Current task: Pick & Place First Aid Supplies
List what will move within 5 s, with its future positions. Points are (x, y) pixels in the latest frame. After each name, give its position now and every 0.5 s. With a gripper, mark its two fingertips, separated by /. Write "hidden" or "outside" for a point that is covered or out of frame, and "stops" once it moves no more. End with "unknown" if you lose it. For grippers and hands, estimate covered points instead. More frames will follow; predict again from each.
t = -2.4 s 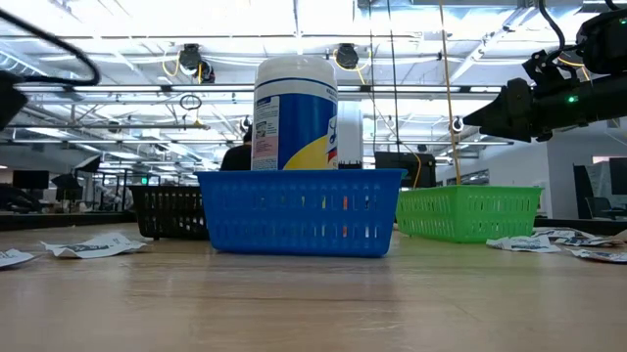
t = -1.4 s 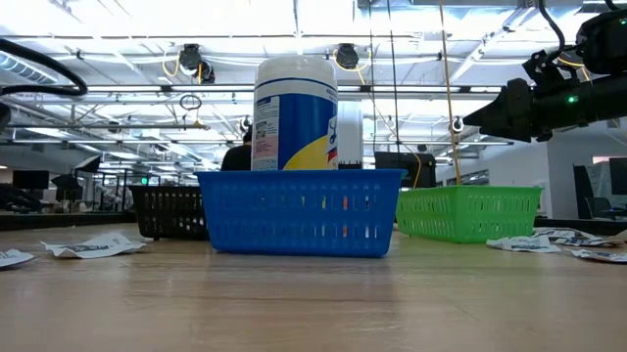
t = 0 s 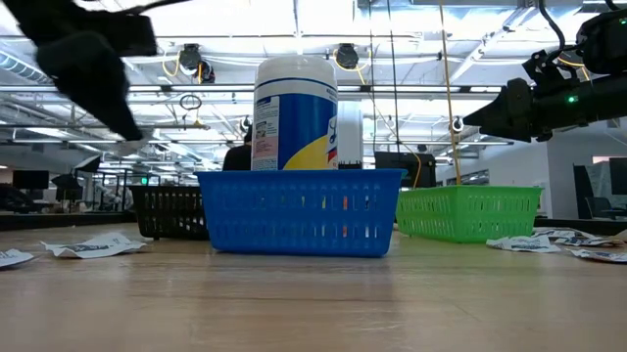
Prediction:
white first aid packet: (128, 146) (169, 154) (211, 162) hidden hidden hidden hidden hidden hidden hidden hidden
robot's left gripper: (144, 143)/(144, 143) (203, 131)/(203, 131) (216, 165)/(216, 164) (209, 185)/(208, 183) (216, 174)/(220, 163) (166, 180)/(164, 165) (96, 170)/(79, 147) outside outside outside outside

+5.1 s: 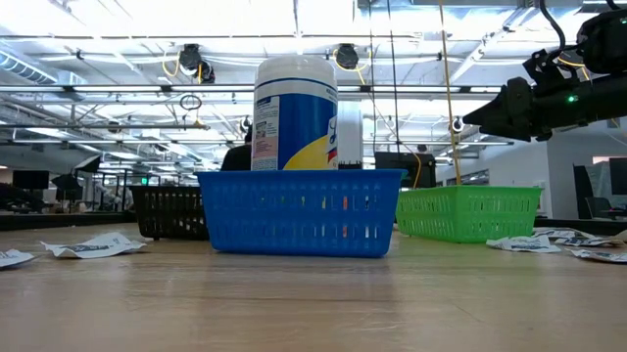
white first aid packet: hidden hidden (69, 149) (129, 149) (187, 158) hidden hidden hidden hidden hidden hidden
robot's left gripper: outside outside (23, 153)/(22, 153) (143, 145)/(143, 145) (198, 153)/(198, 153) (202, 180)/(202, 181) (206, 179)/(197, 182) (158, 177)/(146, 175) (56, 194)/(38, 188) outside outside

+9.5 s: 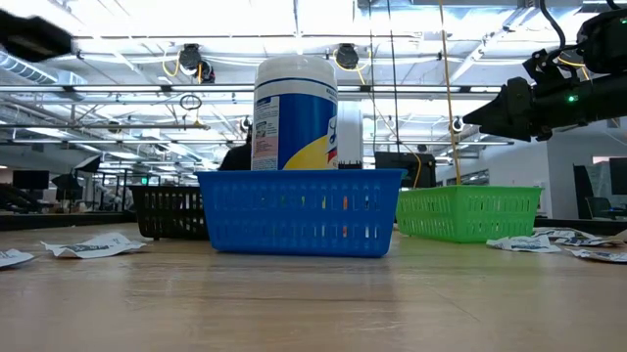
white first aid packet: hidden (122, 133) (211, 148) hidden hidden hidden hidden hidden hidden hidden hidden
robot's left gripper: outside (182, 133)/(182, 133) (219, 147)/(219, 147) (219, 183)/(219, 183) (216, 184)/(213, 184) (149, 172)/(142, 169) (63, 146)/(41, 135) outside outside outside outside

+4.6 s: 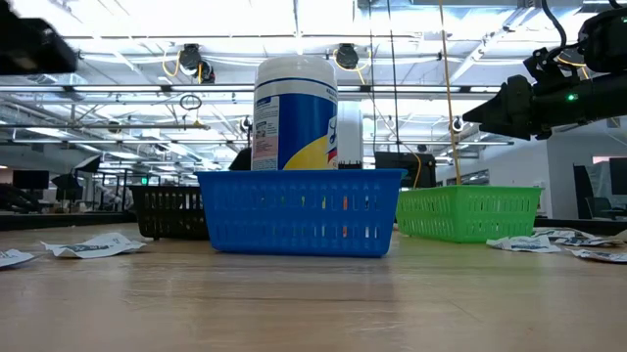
white first aid packet: hidden hidden hidden hidden hidden (17, 61) (80, 93) (158, 134) (206, 158) hidden hidden
robot's left gripper: outside outside outside outside outside outside (130, 124)/(130, 124) (187, 143)/(187, 143) (203, 166)/(203, 166) (204, 169)/(199, 165) (144, 173)/(137, 168)

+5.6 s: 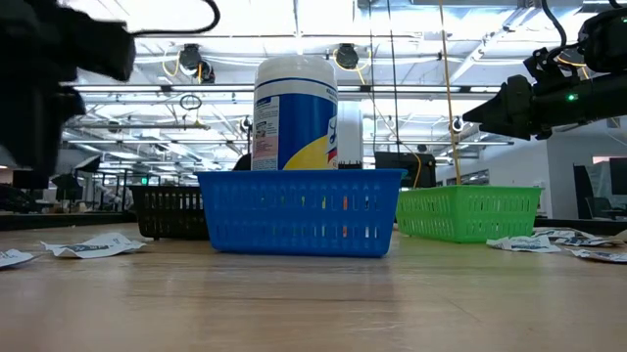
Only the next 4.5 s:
white first aid packet: (9, 258) (9, 258) (7, 253) hidden hidden hidden hidden (141, 131) (198, 150) hidden
robot's left gripper: (49, 175)/(31, 166) outside outside outside outside outside outside (127, 136)/(127, 136) (185, 150)/(185, 150) (211, 185)/(210, 185)

